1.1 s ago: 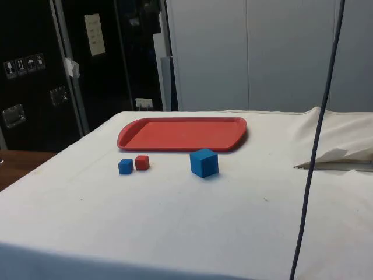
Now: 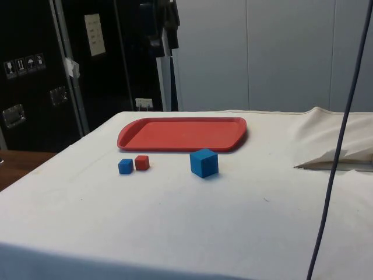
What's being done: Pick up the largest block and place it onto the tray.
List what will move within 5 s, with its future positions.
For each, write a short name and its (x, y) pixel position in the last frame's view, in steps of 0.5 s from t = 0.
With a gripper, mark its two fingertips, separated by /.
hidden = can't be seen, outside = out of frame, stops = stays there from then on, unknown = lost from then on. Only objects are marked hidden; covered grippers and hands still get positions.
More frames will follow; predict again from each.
robot gripper: (159, 57)/(174, 48) (167, 74)/(182, 64) (176, 91)/(189, 80) (181, 107)/(196, 95) (183, 118)/(201, 105) (185, 129)/(206, 115) (189, 140)/(211, 125) (189, 153)/(213, 138) (189, 159)/(214, 144) (189, 165)/(215, 150) (191, 169)/(214, 154)

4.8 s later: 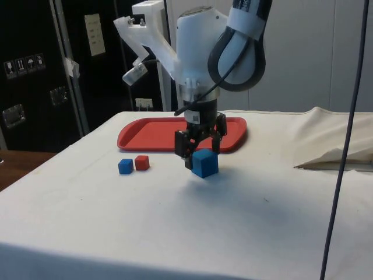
large blue cube: (204, 163) (203, 162) (197, 152) (186, 137) (174, 124) (168, 118) (168, 117) (173, 120) (180, 123) (182, 124) (183, 127)
robot gripper: (189, 169)/(216, 153) (194, 169)/(212, 155) (188, 159)/(206, 146) (176, 144)/(195, 130) (164, 131)/(182, 118) (159, 124)/(176, 112) (160, 123)/(175, 111) (165, 125)/(179, 114) (172, 129)/(187, 118) (175, 130)/(189, 119) (172, 131)/(193, 120)

